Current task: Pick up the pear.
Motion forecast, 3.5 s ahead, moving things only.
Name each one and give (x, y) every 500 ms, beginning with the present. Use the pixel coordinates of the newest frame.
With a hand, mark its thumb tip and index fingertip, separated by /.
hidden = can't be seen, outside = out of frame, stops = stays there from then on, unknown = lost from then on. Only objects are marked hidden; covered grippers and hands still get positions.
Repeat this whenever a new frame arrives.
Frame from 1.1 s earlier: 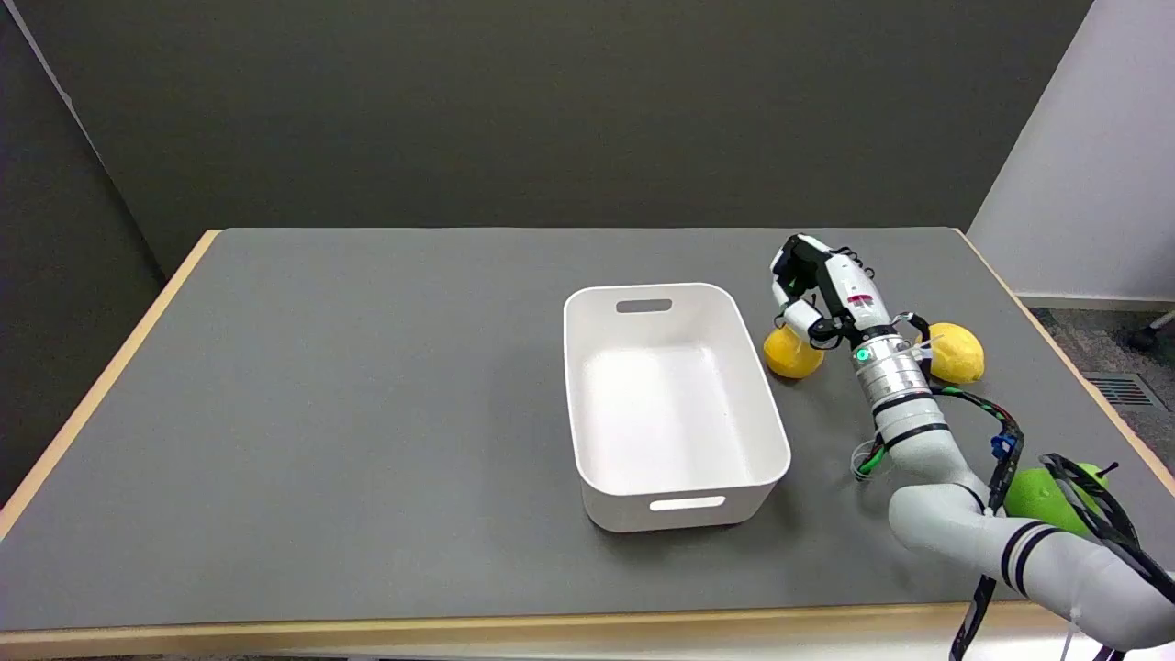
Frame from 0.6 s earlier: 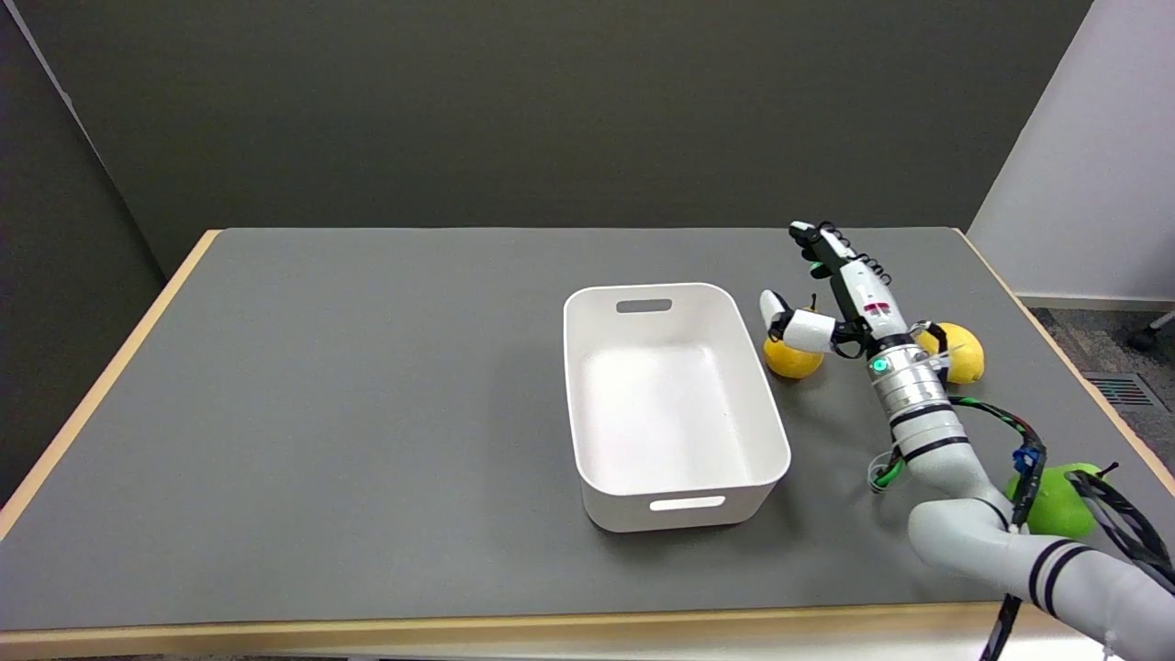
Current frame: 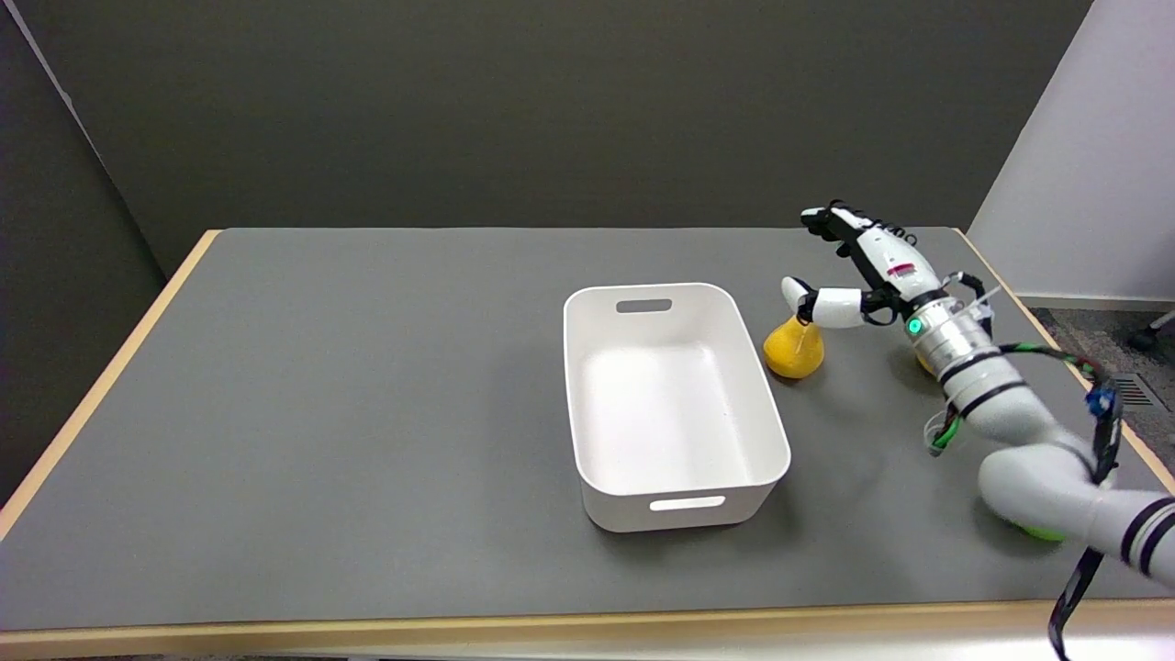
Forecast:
yellow pear: (793, 349) (793, 349) (793, 349) (793, 351) (794, 364) (796, 366) (799, 342) (802, 318)
five-fingered robot hand: (786, 281)/(804, 217) (788, 306)/(801, 242) (791, 331)/(798, 268) (793, 352)/(794, 293) (789, 357)/(791, 316) (786, 360)/(790, 328) (787, 345)/(793, 308) (791, 323)/(795, 286)

